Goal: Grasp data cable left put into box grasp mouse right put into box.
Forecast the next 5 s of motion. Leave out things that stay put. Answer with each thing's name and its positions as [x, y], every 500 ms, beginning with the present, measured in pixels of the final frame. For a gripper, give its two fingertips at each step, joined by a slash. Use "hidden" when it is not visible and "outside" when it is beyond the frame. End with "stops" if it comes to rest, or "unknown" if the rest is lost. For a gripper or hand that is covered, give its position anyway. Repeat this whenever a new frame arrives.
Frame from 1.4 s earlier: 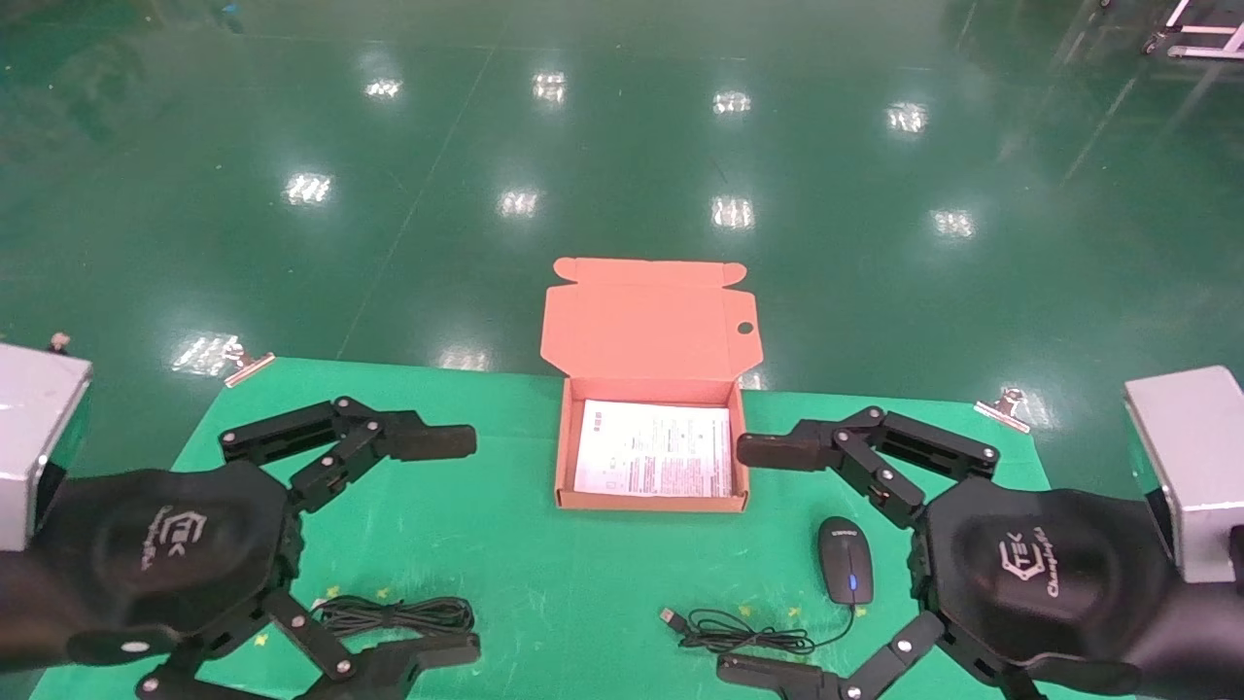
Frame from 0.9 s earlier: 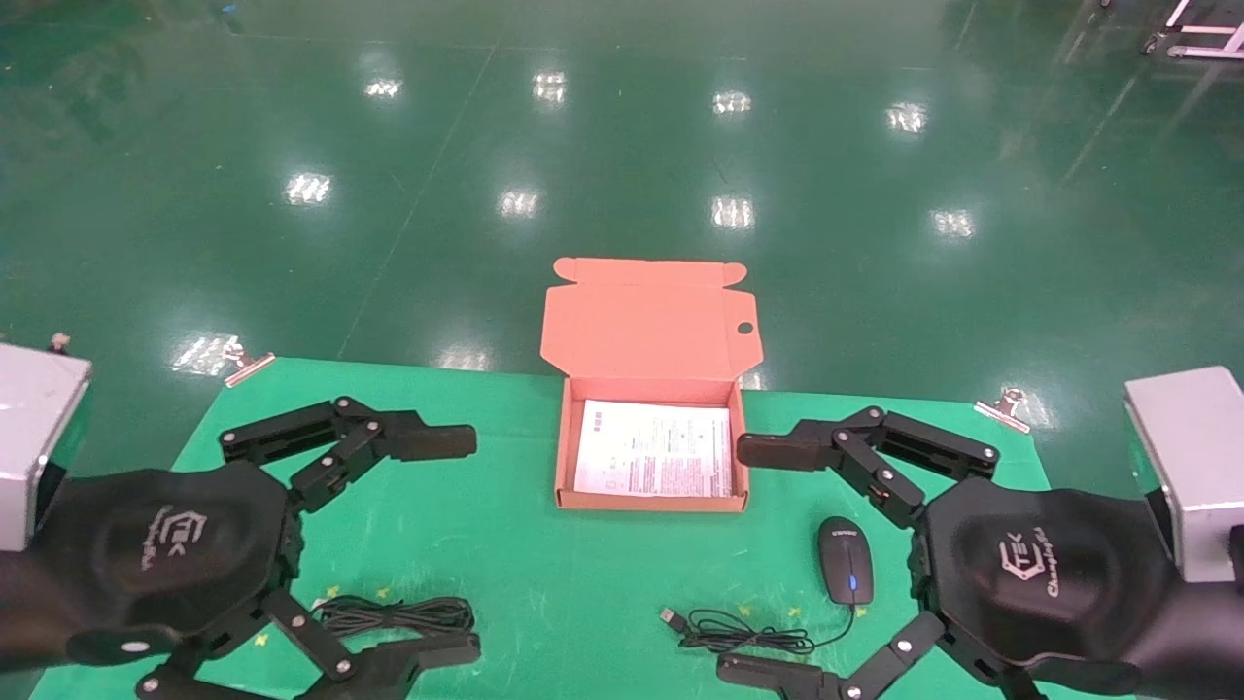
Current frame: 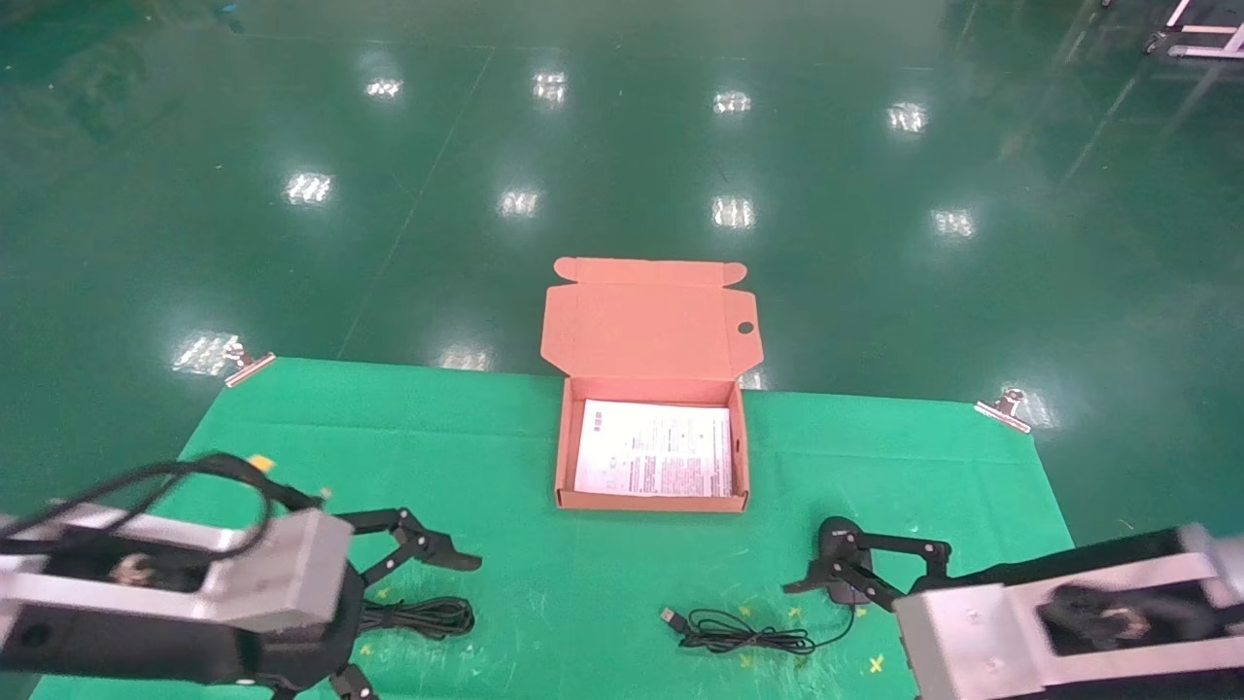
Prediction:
black coiled data cable: [393, 616] [393, 616] [393, 616] [393, 616] [393, 616] [393, 616] [394, 617] [398, 605] [406, 540] [414, 474] [461, 354]
black wired mouse: [844, 562] [844, 562] [844, 562] [844, 562] [844, 562] [844, 562] [844, 562] [845, 554] [852, 511] [860, 469] [780, 293]
robot's left gripper: outside/[467, 587] outside/[426, 604] outside/[408, 619] [394, 688]/[401, 607] [386, 674]/[389, 597] [380, 675]/[380, 600] [383, 667]/[383, 606] [386, 653]/[386, 621] [390, 634]/[390, 622] [400, 515]/[400, 505] [442, 373]/[440, 363]
robot's right gripper: outside/[791, 618] outside/[844, 633] outside/[834, 627] outside/[807, 621] [808, 694]/[790, 612] [792, 687]/[781, 607] [788, 679]/[779, 615] [782, 662]/[778, 631] [788, 631]/[787, 623] [835, 443]/[836, 438] [774, 213]/[775, 208]

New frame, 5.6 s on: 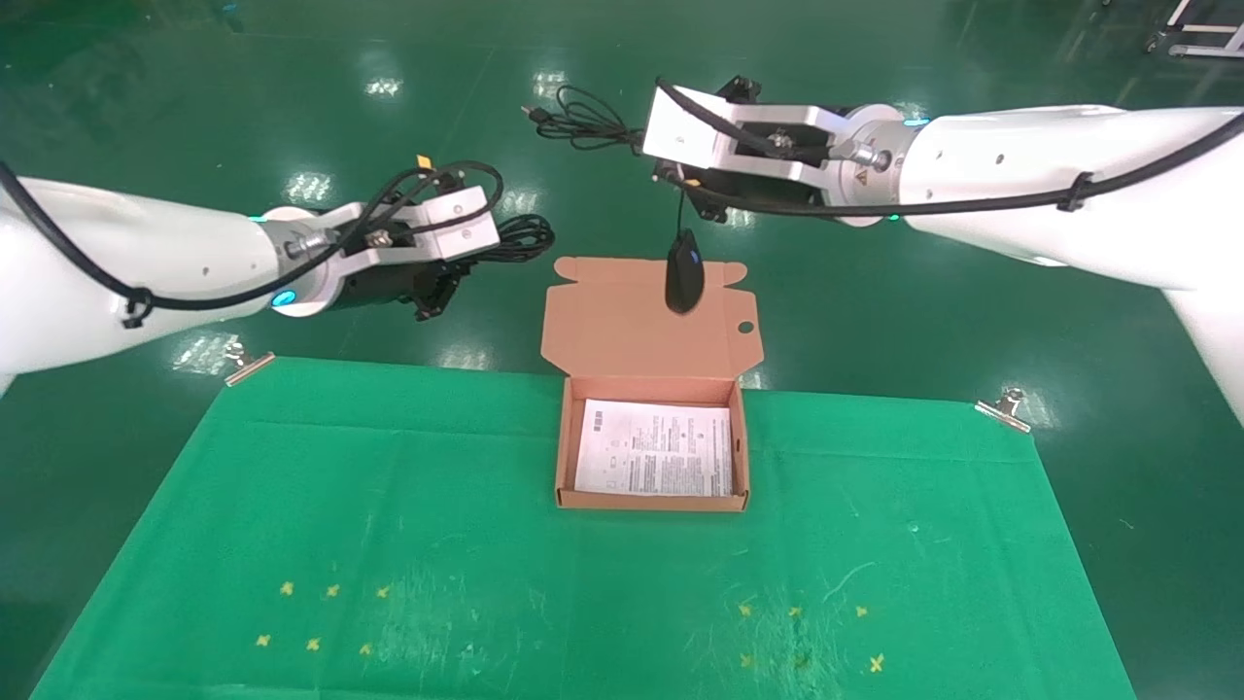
black coiled data cable: [480, 247] [447, 275] [384, 334] [373, 346] [375, 346] [411, 355] [523, 391] [604, 436] [625, 450] [632, 457] [648, 478]
black wired mouse: [684, 270] [657, 284] [642, 362] [607, 422] [606, 446] [619, 455] stops
robot's left gripper: [456, 280]/[454, 270] [430, 310]/[427, 300] [366, 362]/[364, 353] [351, 371]/[348, 362] [350, 372]/[348, 362] [393, 382]/[391, 372] [513, 410]/[513, 401] [590, 443]/[591, 434] [615, 450]/[615, 441] [613, 447]/[613, 432] [578, 369]/[574, 331]
robot's right gripper: [661, 156]/[662, 151] [643, 208]/[644, 203] [621, 291]/[622, 287] [601, 354]/[602, 350] [645, 401]/[646, 398] [660, 401]/[663, 394] [715, 380]/[728, 354] [794, 369]/[821, 315] [829, 374]/[865, 305] [829, 371]/[866, 299] [849, 294]/[888, 215]

